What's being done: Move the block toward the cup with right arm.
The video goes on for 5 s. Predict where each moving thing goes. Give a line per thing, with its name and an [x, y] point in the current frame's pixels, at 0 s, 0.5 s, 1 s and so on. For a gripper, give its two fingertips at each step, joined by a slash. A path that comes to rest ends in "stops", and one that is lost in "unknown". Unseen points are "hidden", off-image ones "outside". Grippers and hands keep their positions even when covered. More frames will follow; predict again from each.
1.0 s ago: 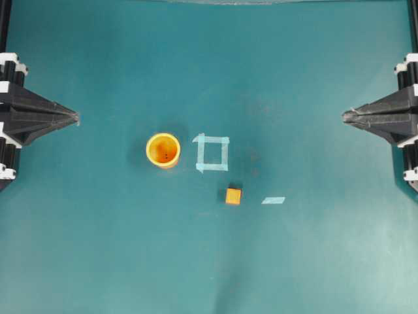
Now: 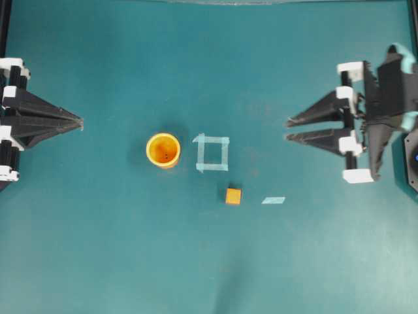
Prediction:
orange block: [233, 196] [233, 196] [233, 196] [233, 196] [233, 196] [232, 196] [212, 182] [176, 145] [155, 128] stops
robot's right gripper: [289, 152]/[287, 115] [258, 170]/[258, 124] [242, 196]/[245, 154] [235, 215]/[236, 174] [231, 217]/[233, 178] [231, 213]/[232, 184] [213, 200]/[214, 169] [176, 163]/[180, 132] [149, 143]/[156, 112] [153, 143]/[160, 112] [158, 144]/[164, 113]

